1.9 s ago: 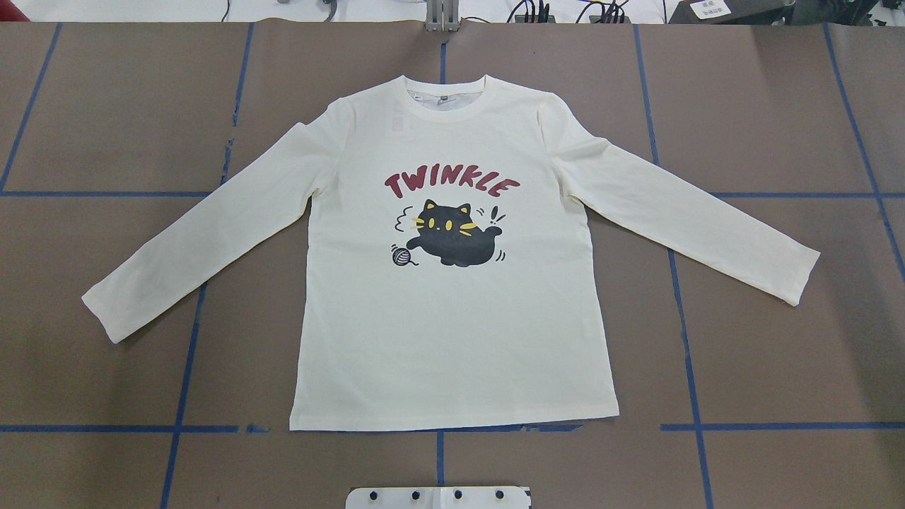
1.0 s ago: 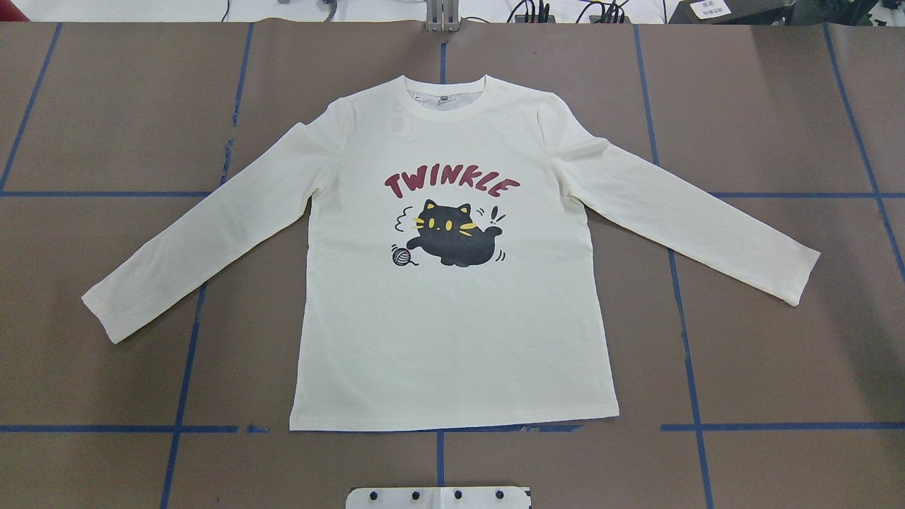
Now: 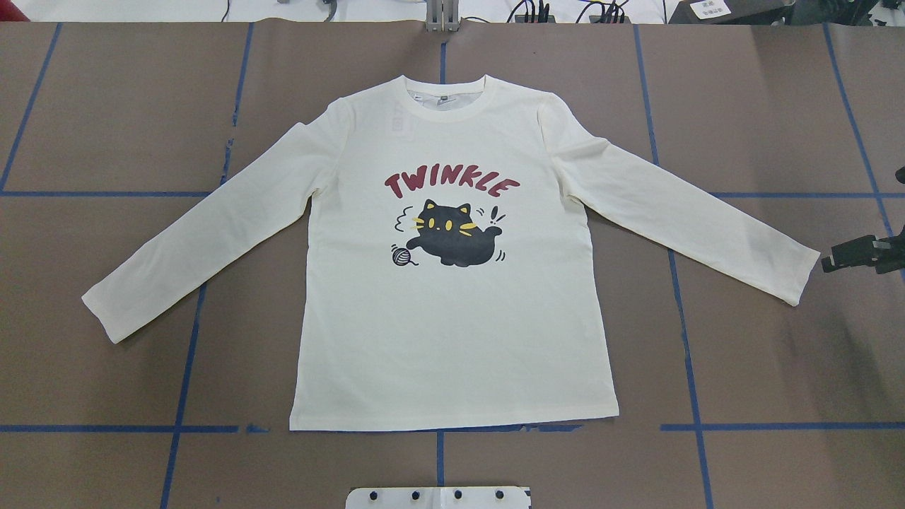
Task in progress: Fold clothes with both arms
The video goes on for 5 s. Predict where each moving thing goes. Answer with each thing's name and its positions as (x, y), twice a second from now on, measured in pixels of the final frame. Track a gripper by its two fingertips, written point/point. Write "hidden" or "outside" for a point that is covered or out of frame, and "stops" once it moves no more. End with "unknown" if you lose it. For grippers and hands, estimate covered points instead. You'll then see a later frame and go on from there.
white long-sleeve cat shirt: (450, 255) (450, 255) (450, 255) (450, 255) (450, 255) (450, 255) (449, 254) (443, 253) (431, 253) (421, 256) (417, 257)
robot's right gripper: (826, 266)/(876, 268) (803, 267)/(852, 267) (787, 276)/(835, 274) (783, 278)/(831, 276) (782, 278)/(828, 276) (788, 276)/(803, 275) (784, 266)/(785, 266) (712, 208)/(713, 208) (566, 103)/(568, 104) (407, 77)/(409, 78) (361, 121)/(362, 122)

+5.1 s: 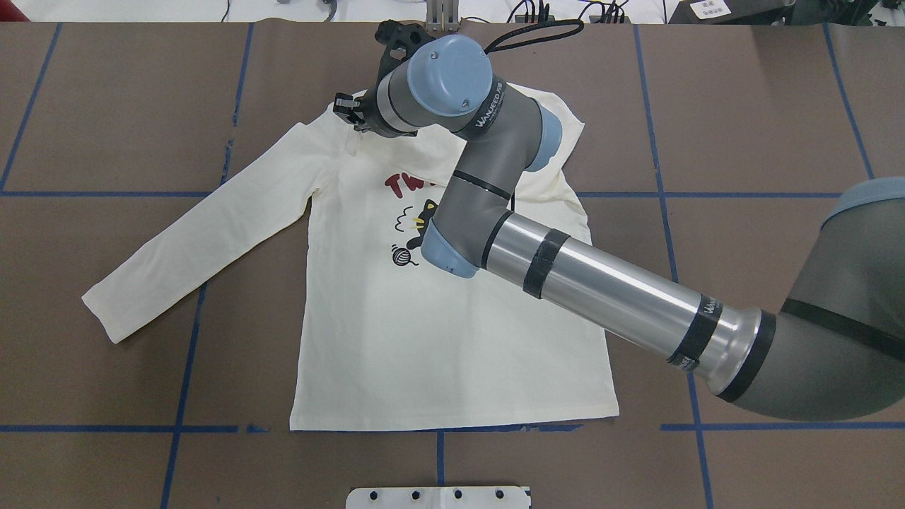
robot's left gripper: outside outside outside outside/(46, 167) (76, 269)/(127, 249) (71, 303)/(123, 279) (67, 314)/(120, 291) (72, 318)/(124, 296) (80, 320)/(125, 301) (92, 317)/(121, 303) (114, 308)/(117, 307)
robot's right gripper: (356, 124)/(358, 125) (291, 112)/(323, 120) (295, 120)/(350, 133) (407, 129)/(463, 136) (565, 132)/(621, 132) (689, 150)/(744, 144) (710, 156)/(765, 149) stops

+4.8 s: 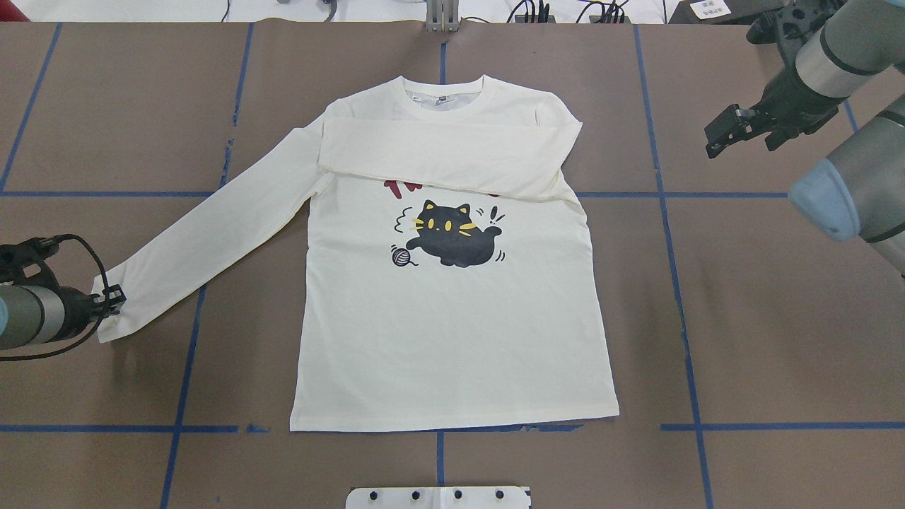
white long-sleeve cat shirt: (417, 257) (422, 256) (429, 255) (441, 255) (450, 256) stops
robot's left gripper: (105, 312)/(119, 306) (125, 303)/(127, 302) (161, 232)/(163, 232) (248, 110)/(250, 110) (412, 49)/(414, 48) (501, 90)/(503, 89) (547, 143)/(550, 142) (595, 178)/(631, 157) (573, 164)/(625, 135) (492, 135)/(543, 114) (405, 112)/(453, 98)
robot's right gripper: (710, 153)/(765, 146) (717, 153)/(772, 146) (767, 180)/(824, 176) (809, 209)/(868, 207) (812, 212)/(871, 210) (811, 212)/(869, 209) (806, 208)/(865, 207) (803, 205)/(861, 206) (798, 200)/(856, 201) (737, 186)/(795, 192) (708, 187)/(765, 195)

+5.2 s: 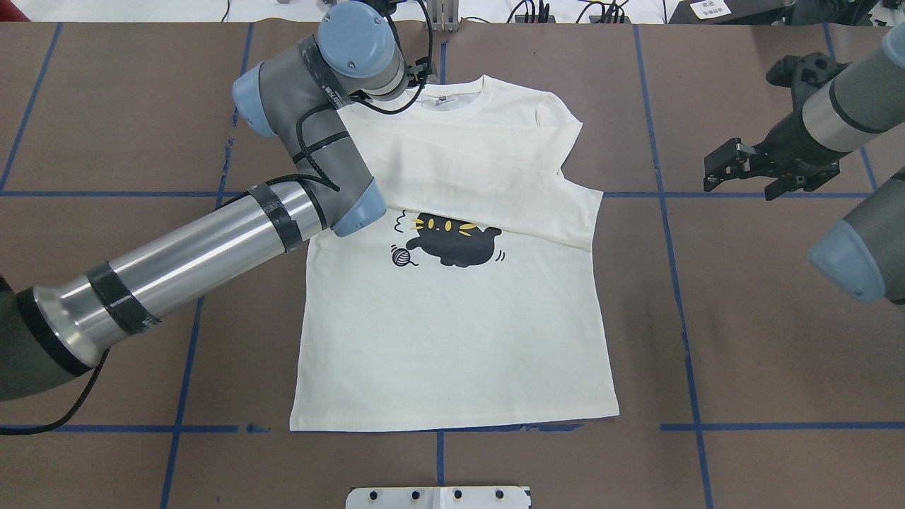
white long-sleeve cat shirt: (455, 260) (455, 260) (455, 260) (455, 260) (448, 256) (439, 249) (429, 243) stops
robot's left gripper: (370, 96)/(417, 84) (314, 93)/(362, 86) (314, 109)/(357, 104) (324, 113)/(355, 109) (338, 113)/(340, 112) (330, 104)/(331, 104) (300, 102)/(301, 102) (284, 92)/(303, 91) (264, 97)/(312, 94) (233, 144)/(289, 141) (226, 161)/(286, 159)
robot's right gripper: (707, 187)/(763, 195) (705, 188)/(762, 196) (705, 188)/(761, 196) (705, 188)/(761, 196) (705, 188)/(761, 196) (704, 188)/(761, 196) (701, 186)/(757, 194) (700, 185)/(757, 193) (677, 201)/(733, 208) (592, 270)/(649, 279) (543, 345)/(598, 356)

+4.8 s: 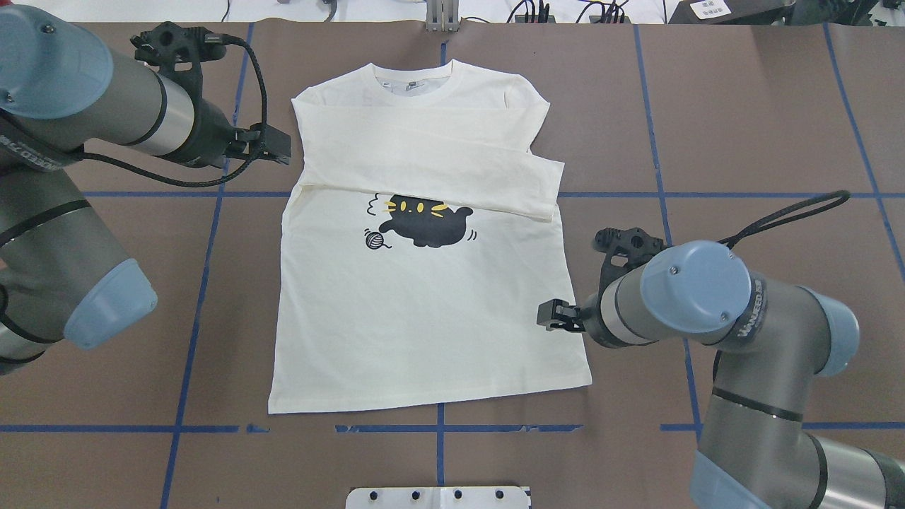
robot's left gripper: (225, 159)/(284, 157) (234, 168)/(293, 167) (243, 175)/(302, 173) (243, 176)/(303, 174) (243, 175)/(302, 174) (256, 216)/(315, 211) (270, 321)/(326, 308) (251, 366)/(303, 355) (256, 393)/(305, 384) (259, 395)/(302, 387) (266, 401)/(302, 394)
robot's right gripper: (552, 322)/(608, 333) (542, 364)/(597, 375) (552, 369)/(606, 380) (558, 372)/(601, 382) (577, 379)/(579, 379) (568, 375)/(569, 376) (559, 367)/(561, 367) (559, 355)/(561, 356) (560, 350)/(562, 351) stops

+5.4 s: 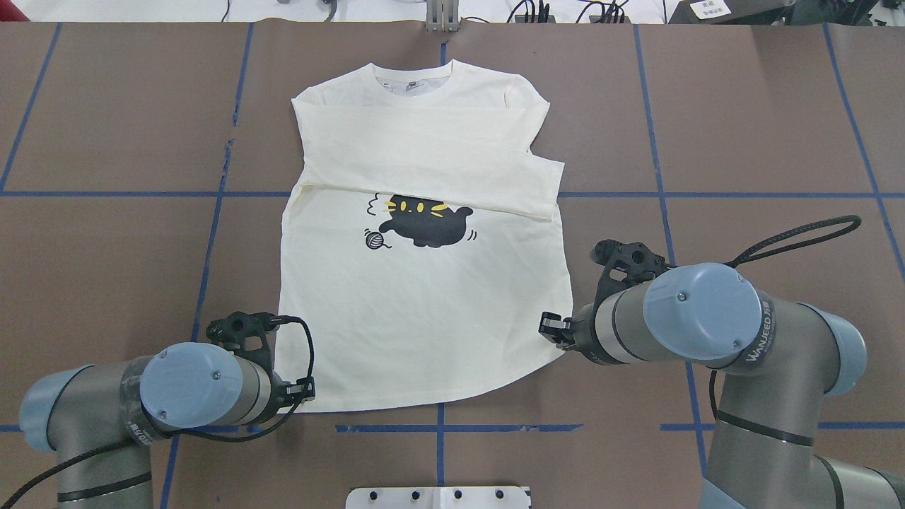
white long-sleeve cat shirt: (423, 240) (423, 241) (424, 242) (424, 243) (435, 293) (447, 343) (449, 331) (449, 293) (450, 283) stops
robot's left gripper: (265, 402)/(301, 395) (269, 399)/(297, 394) (285, 397)/(290, 396) (290, 397)/(294, 397) (282, 447)/(287, 447) outside (283, 451)/(288, 451) (287, 327)/(292, 327) (297, 250)/(302, 249) (304, 212)/(308, 211) (301, 211)/(304, 211)
robot's right gripper: (560, 342)/(562, 342) (561, 340)/(562, 340) (562, 337)/(564, 338) (590, 346)/(591, 346) (629, 425)/(631, 425) (657, 500)/(659, 500) (615, 379)/(617, 379) (619, 255)/(621, 255) (584, 218)/(586, 219) (578, 200)/(580, 201) (582, 191)/(584, 192)

